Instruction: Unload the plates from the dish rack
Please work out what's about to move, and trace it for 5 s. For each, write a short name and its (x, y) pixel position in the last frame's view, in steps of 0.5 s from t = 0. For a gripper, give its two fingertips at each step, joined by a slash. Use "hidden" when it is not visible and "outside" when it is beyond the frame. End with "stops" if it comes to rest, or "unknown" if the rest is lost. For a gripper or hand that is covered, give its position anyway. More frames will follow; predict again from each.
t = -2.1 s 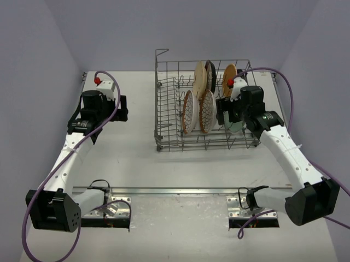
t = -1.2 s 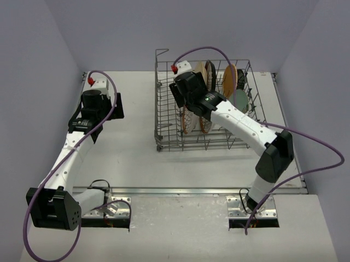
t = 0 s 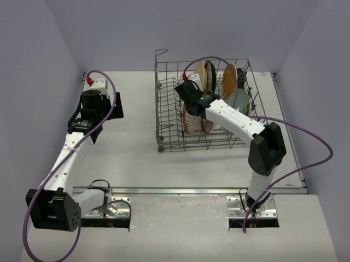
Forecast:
brown-rimmed petal-pattern plate: (190, 112) (190, 109) (189, 104) hidden (169, 106) (162, 118) (160, 116) (126, 87) (115, 110) (115, 112) (114, 114)
robot's left gripper: (99, 109)/(120, 109) (100, 109)/(120, 109) (100, 106)/(120, 106) (118, 90)/(136, 96) (137, 87)/(149, 97) (151, 104)/(153, 108) (151, 111)/(151, 111) (114, 90)/(115, 90) (104, 115)/(105, 114) (101, 121)/(106, 118) (89, 115)/(99, 111)
robot's right gripper: (198, 108)/(200, 107) (194, 98)/(195, 97) (193, 82)/(195, 81) (204, 72)/(206, 71) (178, 96)/(179, 95) (170, 107)/(171, 105) (169, 108)/(175, 102) (190, 84)/(209, 75) (209, 95)/(230, 89) (216, 100)/(235, 99) (217, 102)/(234, 101)

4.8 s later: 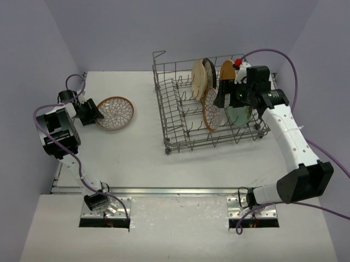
brown-rimmed petal-pattern plate: (212, 109) (212, 109) (212, 109) (211, 110) (208, 105) (206, 96) (208, 81) (190, 98) (177, 114) (173, 117) (147, 109)
robot's left gripper: (97, 121)/(103, 118) (76, 88)/(93, 88) (73, 86)/(95, 87) (71, 86)/(94, 86) (72, 87)/(95, 87) (73, 88)/(96, 87) (97, 82)/(116, 88) (138, 88)/(148, 99) (153, 96)/(160, 105) (161, 106)/(161, 107) (147, 101)/(147, 101)
robot's right gripper: (215, 102)/(233, 101) (213, 103)/(230, 98) (215, 102)/(225, 96) (219, 98)/(219, 98) (214, 96)/(214, 96) (213, 78)/(213, 78) (224, 60)/(224, 60) (201, 77)/(201, 77) (188, 98)/(188, 98) (186, 98)/(186, 98) (182, 92)/(200, 81)

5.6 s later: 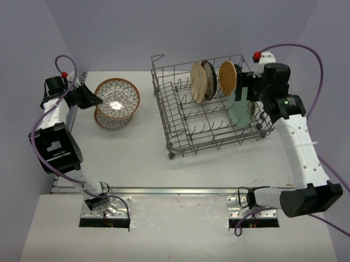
brown-rimmed petal-pattern plate: (117, 99) (114, 110) (114, 112) stops
green flower plate: (242, 106) (242, 106) (242, 106) (242, 106) (242, 106) (241, 107) (244, 104) (248, 90) (226, 79) (184, 102) (174, 108)
robot's left gripper: (102, 101)/(102, 101) (101, 113)/(101, 113) (93, 115)/(101, 110) (83, 99)/(97, 98) (86, 90)/(104, 93) (89, 90)/(107, 94) (88, 90)/(107, 93) (88, 82)/(107, 87) (124, 81)/(135, 90) (156, 94)/(162, 103) (163, 106)/(163, 109)
robot's right gripper: (236, 91)/(258, 89) (248, 96)/(269, 97) (244, 101)/(263, 102) (245, 99)/(262, 98) (240, 101)/(250, 100) (245, 102)/(247, 102) (249, 101)/(251, 101) (260, 78)/(263, 78) (232, 74)/(234, 74) (188, 96)/(189, 95) (181, 100)/(181, 100)

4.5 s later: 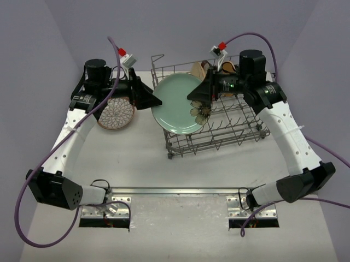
green flower plate: (181, 104) (173, 107) (145, 93) (117, 96) (113, 106) (112, 110) (111, 113) (111, 113) (111, 113) (117, 111) (117, 111)
robot's left gripper: (156, 93)/(162, 103) (163, 105)/(163, 109) (145, 102)/(145, 102) (102, 93)/(103, 93) (104, 109)/(105, 109) (103, 113)/(106, 110) (91, 119)/(101, 114) (77, 112)/(82, 111) (84, 120)/(86, 120) (88, 120)/(97, 119) (72, 84)/(87, 84)
robot's right gripper: (188, 96)/(189, 95) (181, 100)/(182, 99) (179, 99)/(187, 95) (188, 93)/(199, 90) (188, 93)/(199, 90) (188, 94)/(199, 91) (188, 94)/(198, 91) (188, 97)/(198, 94) (188, 96)/(199, 94) (189, 96)/(200, 93) (204, 84)/(219, 83)

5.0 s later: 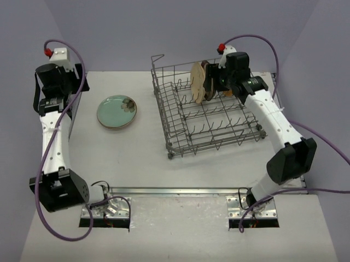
beige plate with bird and leaves: (199, 83) (199, 83) (199, 83) (199, 83) (199, 83) (199, 83) (198, 75) (194, 59) (171, 83) (159, 102) (153, 108)
robot's left gripper: (70, 80)/(87, 80) (82, 89)/(98, 89) (83, 91)/(100, 91) (83, 91)/(100, 91) (81, 92)/(102, 92) (81, 93)/(103, 92) (80, 92)/(102, 91) (92, 89)/(112, 92) (119, 91)/(130, 100) (133, 98)/(139, 104) (144, 108)/(145, 109)
robot's right gripper: (204, 84)/(219, 83) (203, 79)/(214, 78) (199, 79)/(210, 78) (195, 84)/(204, 83) (204, 83)/(206, 83) (203, 83)/(206, 83) (202, 71)/(204, 70) (205, 53)/(208, 52) (179, 84)/(181, 84) (164, 103)/(166, 103) (159, 107)/(161, 106)

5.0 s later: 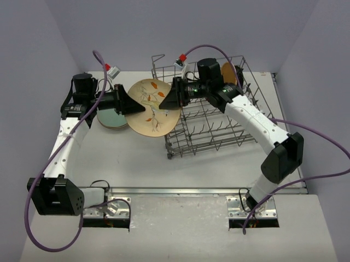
beige plate with bird and leaves: (153, 108) (125, 103) (118, 105) (117, 108) (115, 110) stops
dark red-rimmed plate: (209, 81) (209, 81) (209, 81) (209, 81) (209, 81) (209, 81) (209, 81) (208, 81) (210, 80) (215, 78) (220, 60)
robot's left gripper: (144, 108)/(145, 109) (111, 103)/(112, 102) (112, 111)/(113, 110) (111, 109)/(112, 108) (96, 110)/(107, 104) (89, 101)/(105, 99) (90, 88)/(110, 89) (91, 90)/(111, 91) (92, 91)/(112, 91) (91, 91)/(113, 92) (92, 88)/(113, 88)
robot's right gripper: (159, 107)/(161, 106) (168, 90)/(180, 90) (170, 88)/(181, 88) (169, 89)/(181, 88) (169, 89)/(181, 88) (180, 81)/(196, 79) (208, 69)/(226, 67) (208, 82)/(218, 80) (213, 79)/(216, 79) (219, 78)/(222, 77) (225, 61)/(228, 60)

